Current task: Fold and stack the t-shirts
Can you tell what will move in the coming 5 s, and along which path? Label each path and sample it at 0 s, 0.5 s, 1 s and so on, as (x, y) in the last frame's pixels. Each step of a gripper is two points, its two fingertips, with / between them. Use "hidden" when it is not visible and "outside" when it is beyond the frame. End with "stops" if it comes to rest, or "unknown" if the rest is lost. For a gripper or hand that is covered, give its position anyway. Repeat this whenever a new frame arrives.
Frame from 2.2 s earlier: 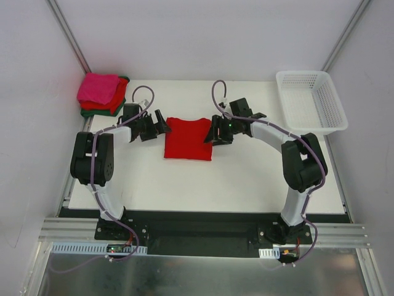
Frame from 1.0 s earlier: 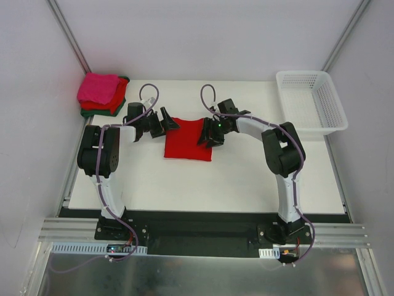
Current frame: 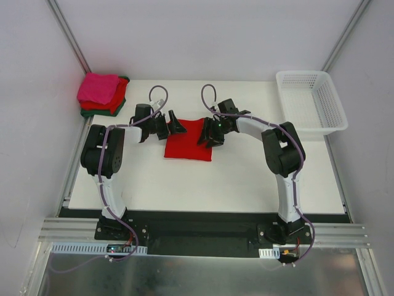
folded red t-shirt: (188, 139) (190, 141) (191, 142) (191, 143) (193, 144) (196, 143) (200, 122) (196, 97) (165, 84) (134, 70) (103, 57)
robot's left gripper: (175, 137)/(187, 132) (180, 141)/(188, 135) (181, 144)/(186, 139) (185, 146)/(187, 144) (186, 146)/(187, 146) (190, 144)/(191, 143) (198, 119)/(199, 119) (194, 96)/(194, 96) (156, 76)/(157, 75) (117, 55)/(118, 54) (99, 56)/(99, 55)
robot's right gripper: (198, 144)/(206, 147) (198, 145)/(206, 147) (198, 145)/(206, 147) (198, 145)/(206, 147) (201, 146)/(215, 149) (225, 146)/(243, 146) (228, 161)/(247, 162) (229, 167)/(248, 167) (230, 169)/(248, 170) (229, 171)/(248, 171) (231, 176)/(249, 176)

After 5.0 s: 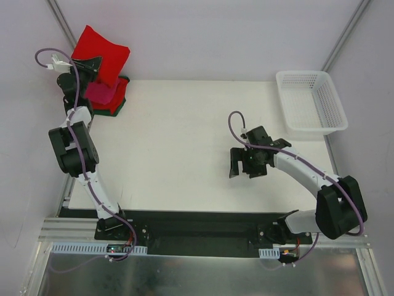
folded red t-shirt: (100, 55) (96, 56) (92, 57) (93, 61) (100, 75) (102, 81) (102, 83) stops
robot's left gripper: (99, 57)/(100, 56) (97, 60)/(97, 58) (90, 56)/(91, 55) (92, 60)/(92, 59) (102, 81)/(102, 79) (101, 87)/(101, 79) (96, 87)/(98, 73) (101, 104)/(102, 89) (100, 110)/(101, 95) (111, 110)/(122, 99) (128, 137)/(144, 130)
robot's right gripper: (230, 176)/(249, 176) (226, 174)/(245, 174) (225, 175)/(243, 175) (223, 175)/(241, 175) (223, 174)/(241, 175) (223, 174)/(241, 175) (222, 173)/(240, 173) (224, 173)/(242, 173) (225, 174)/(243, 174) (227, 172)/(244, 172) (236, 165)/(256, 163)

